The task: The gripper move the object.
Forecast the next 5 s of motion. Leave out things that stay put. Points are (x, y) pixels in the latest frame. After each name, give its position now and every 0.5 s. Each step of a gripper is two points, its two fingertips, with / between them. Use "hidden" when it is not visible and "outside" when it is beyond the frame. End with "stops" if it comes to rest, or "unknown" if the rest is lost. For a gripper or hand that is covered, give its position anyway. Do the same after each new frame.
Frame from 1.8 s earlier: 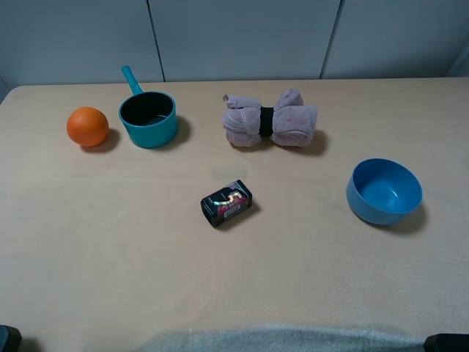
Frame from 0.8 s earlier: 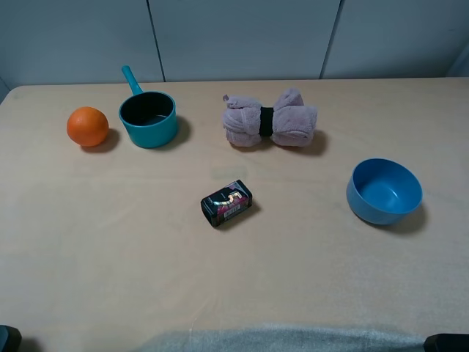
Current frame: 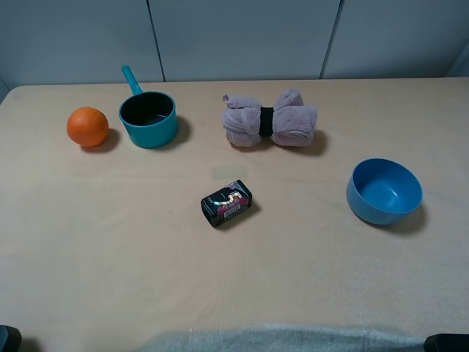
black robot gripper: outside outside outside (73, 109)/(77, 101) (163, 143)/(166, 138) (218, 178)/(217, 171) (235, 214)/(216, 186) (239, 230)/(209, 189) (242, 232)/(210, 190) (244, 233)/(212, 191) (242, 237)/(211, 195)

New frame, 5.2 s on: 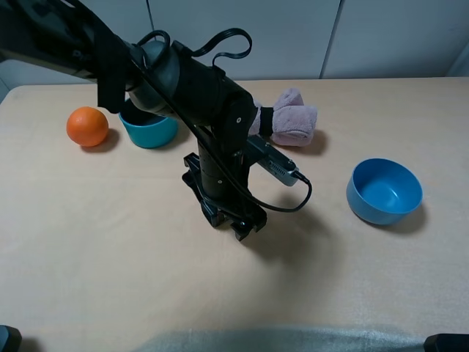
black gum container: (226, 203) (226, 203) (227, 204) (231, 205) (236, 195) (242, 184) (248, 140) (237, 100) (212, 93) (178, 115) (154, 139)
black robot gripper: (241, 239)/(210, 197) (240, 238)/(210, 197) (236, 233)/(215, 200) (232, 225)/(220, 203) (238, 215)/(227, 193) (245, 206)/(233, 184) (251, 163)/(237, 142) (241, 123)/(227, 103) (217, 117)/(202, 97) (183, 138)/(168, 118) (159, 162)/(144, 142)

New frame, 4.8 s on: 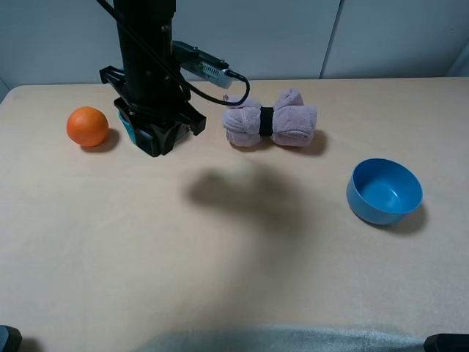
black gum container: (160, 130) (145, 154) (137, 163) (139, 155) (139, 158) (140, 162) (142, 161) (143, 161) (143, 166) stops
black robot gripper: (166, 153)/(150, 133) (150, 176)/(136, 156) (142, 183)/(128, 164) (143, 175)/(129, 157) (144, 178)/(129, 160) (145, 182)/(130, 164) (147, 181)/(133, 164) (148, 181)/(134, 163) (149, 183)/(132, 163) (151, 185)/(128, 161) (154, 187)/(124, 159)

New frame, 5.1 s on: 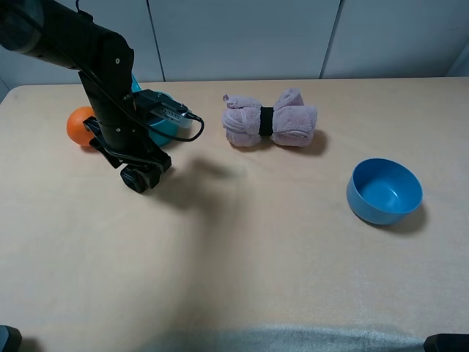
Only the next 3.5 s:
black robot gripper: (154, 187)/(123, 159) (136, 160)/(97, 136) (99, 128)/(54, 106) (2, 111)/(0, 88) outside outside outside outside

